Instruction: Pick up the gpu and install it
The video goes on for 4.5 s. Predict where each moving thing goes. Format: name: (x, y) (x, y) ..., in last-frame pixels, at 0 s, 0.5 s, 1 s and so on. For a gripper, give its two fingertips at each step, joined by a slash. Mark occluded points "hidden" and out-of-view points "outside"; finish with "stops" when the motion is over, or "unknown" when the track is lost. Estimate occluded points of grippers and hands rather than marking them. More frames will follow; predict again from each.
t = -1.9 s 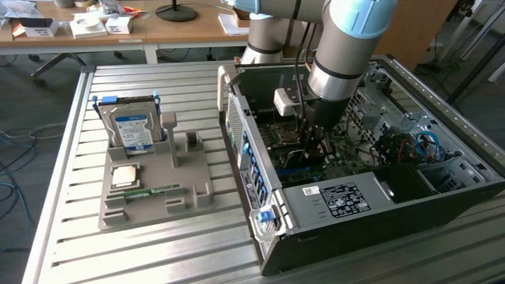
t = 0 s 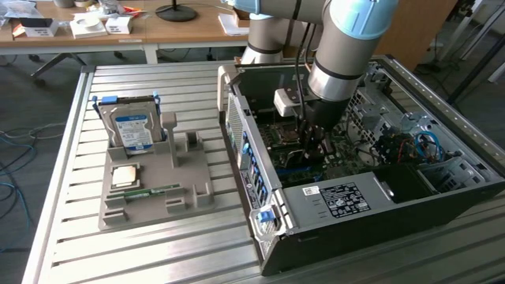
gripper: (302, 154)/(305, 160) (301, 152)/(306, 161) (301, 152)/(306, 160) (303, 148)/(307, 157) (305, 143)/(309, 151) (307, 135)/(312, 144) (310, 127)/(315, 136) (312, 121)/(317, 130) stops

